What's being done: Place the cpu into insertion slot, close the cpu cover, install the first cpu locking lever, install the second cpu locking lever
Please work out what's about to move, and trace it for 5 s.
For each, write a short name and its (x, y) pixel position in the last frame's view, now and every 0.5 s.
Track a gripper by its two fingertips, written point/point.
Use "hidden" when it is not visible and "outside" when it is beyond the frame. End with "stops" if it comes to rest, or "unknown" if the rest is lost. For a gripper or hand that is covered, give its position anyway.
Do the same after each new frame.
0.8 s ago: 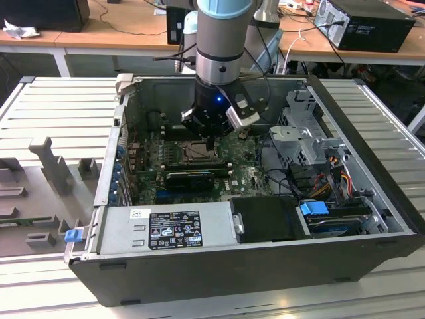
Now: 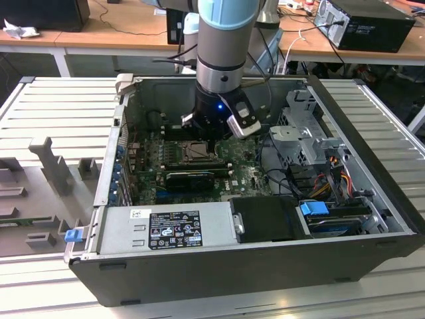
metal cpu locking lever: (198, 153) (198, 153) (198, 153) (198, 156) (197, 157) (197, 159) stops
gripper: (211, 159)/(211, 159) (210, 161)/(210, 161) (203, 163)/(203, 163) (195, 164)/(194, 164) (192, 167)/(191, 167) (191, 169)/(190, 169) (186, 171)/(186, 171) stops

